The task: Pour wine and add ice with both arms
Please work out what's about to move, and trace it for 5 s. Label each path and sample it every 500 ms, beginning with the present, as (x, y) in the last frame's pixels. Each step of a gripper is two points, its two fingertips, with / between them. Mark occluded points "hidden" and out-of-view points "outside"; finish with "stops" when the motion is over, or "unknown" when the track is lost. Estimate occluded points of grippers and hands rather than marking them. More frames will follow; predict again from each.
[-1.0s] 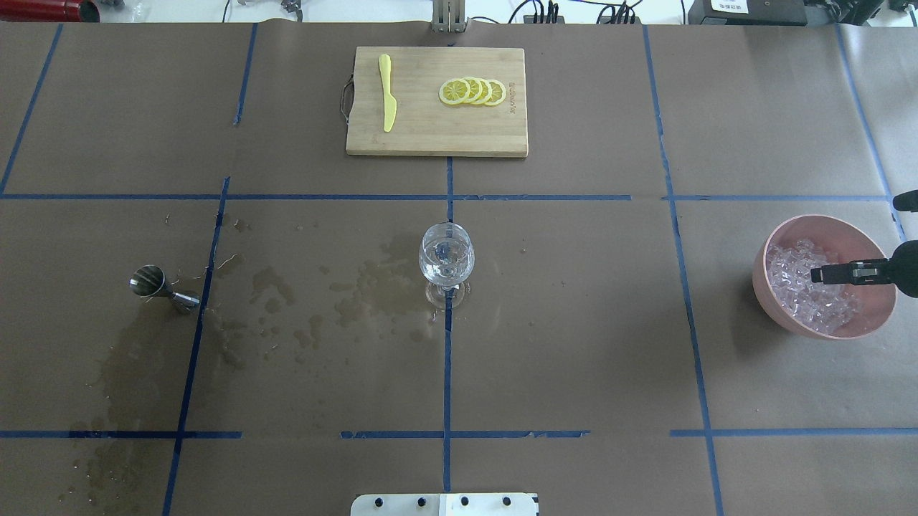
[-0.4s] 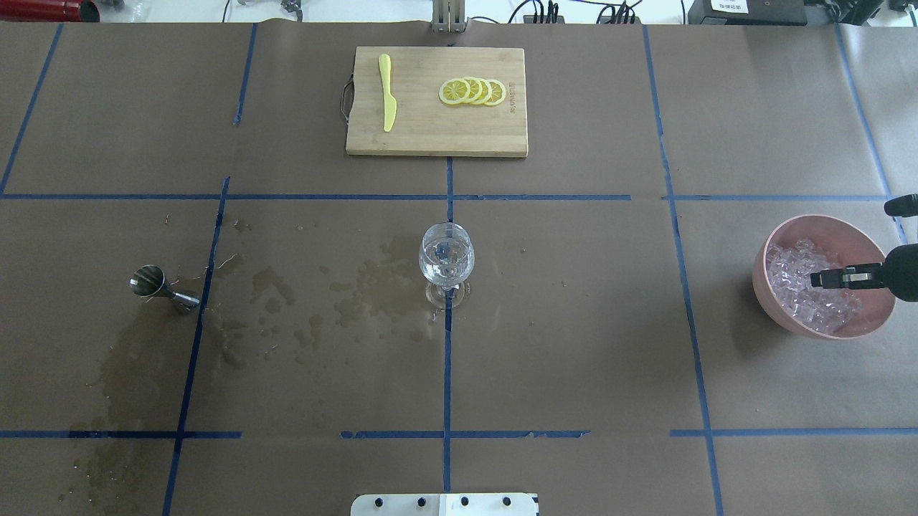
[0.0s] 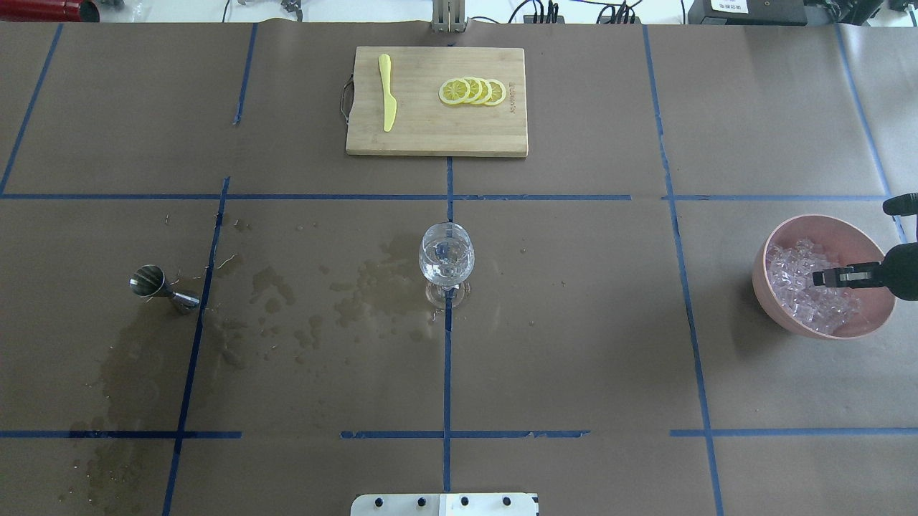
clear ice cube: (815, 280) (809, 264) hidden hidden hidden hidden hidden hidden hidden (446, 258) (446, 258)
robot's right gripper: (815, 278)/(825, 277) (809, 262)/(820, 260) (761, 225)/(772, 224) (638, 199)/(651, 199) (522, 226)/(537, 226) (460, 243)/(475, 243) (435, 242)/(449, 242) (433, 246)/(461, 245) (412, 245)/(481, 243) (484, 203)/(551, 196) (650, 138)/(714, 120)

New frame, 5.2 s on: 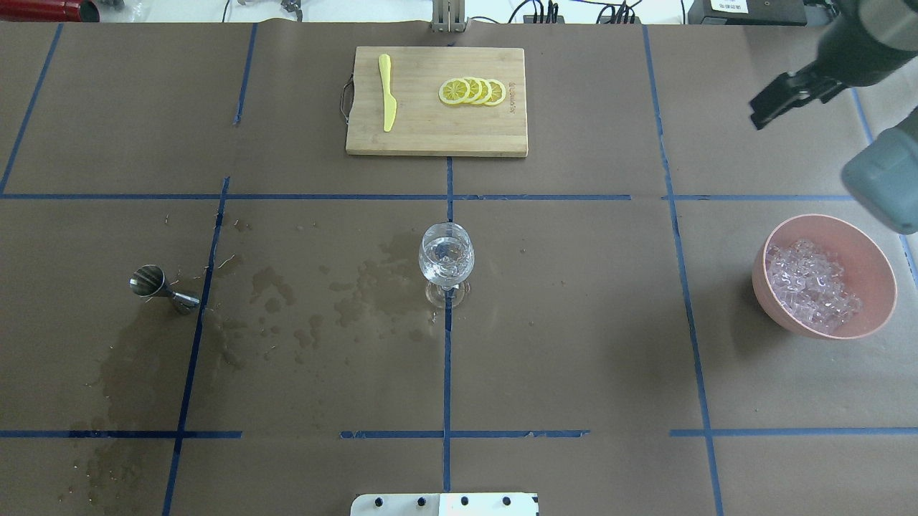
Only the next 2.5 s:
robot's right gripper: (755, 125)/(816, 100) outside outside outside outside outside

